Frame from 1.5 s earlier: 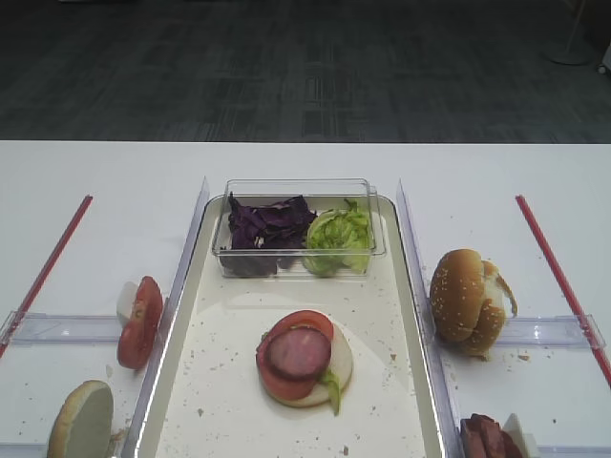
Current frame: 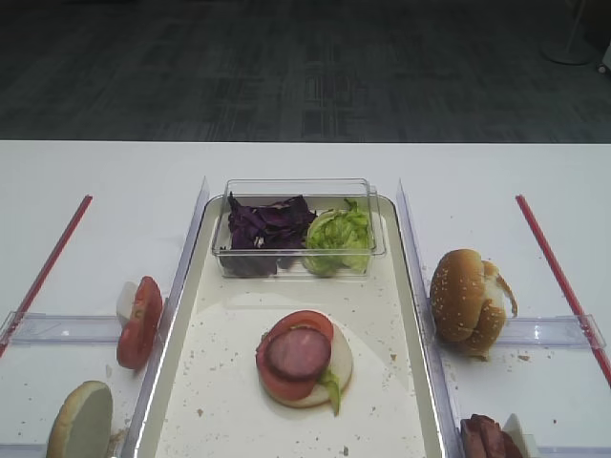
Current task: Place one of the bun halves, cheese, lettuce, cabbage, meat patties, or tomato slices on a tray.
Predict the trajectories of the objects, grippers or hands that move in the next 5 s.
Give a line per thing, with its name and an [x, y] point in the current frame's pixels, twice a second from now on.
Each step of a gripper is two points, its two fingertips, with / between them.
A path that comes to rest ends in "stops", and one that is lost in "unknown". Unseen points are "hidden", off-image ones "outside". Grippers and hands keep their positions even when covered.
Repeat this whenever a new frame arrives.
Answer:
robot's left gripper: outside outside outside [30, 217]/[67, 215] [75, 207]/[110, 208] [207, 202]/[238, 211] [259, 198]/[289, 209] [263, 219]/[292, 230] [263, 227]/[290, 238] [273, 230]/[274, 231] [272, 206]/[272, 206]

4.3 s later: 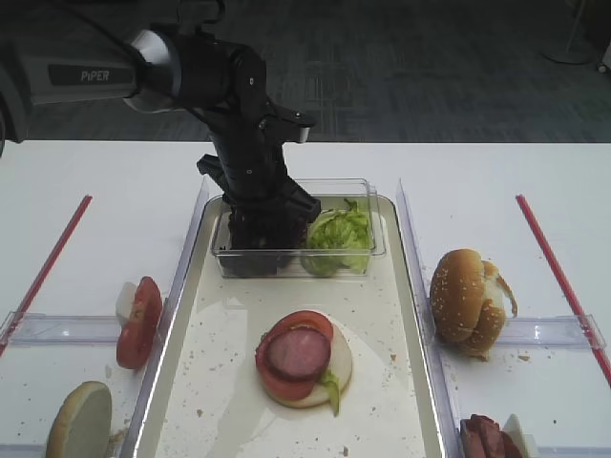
purple cabbage piece: hidden [268, 210] [267, 202] [263, 189] [255, 181] [221, 209] [199, 261] [234, 293] [269, 325] [291, 347] [291, 352]
robot's left gripper: [267, 229]/[280, 235] [271, 224]/[271, 224] [270, 177]/[270, 177] [262, 164]/[262, 165] [251, 144]/[251, 144] [202, 183]/[202, 183] [185, 234]/[185, 234] [268, 280]/[268, 280] [291, 308]/[291, 308] [294, 341]/[294, 341] [296, 351]/[298, 353]

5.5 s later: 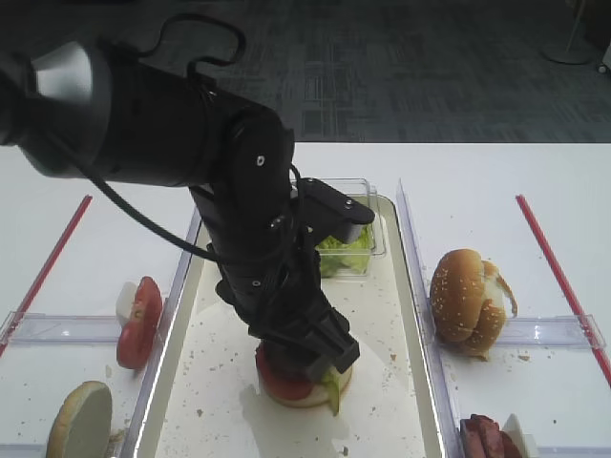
purple cabbage piece: [291, 357] [299, 348] stops
robot's left gripper: [276, 335]/[315, 370] [276, 322]/[317, 358] [274, 317]/[315, 352] [170, 245]/[212, 264] [24, 218]/[73, 224] outside/[37, 222] outside/[22, 251] outside outside outside outside

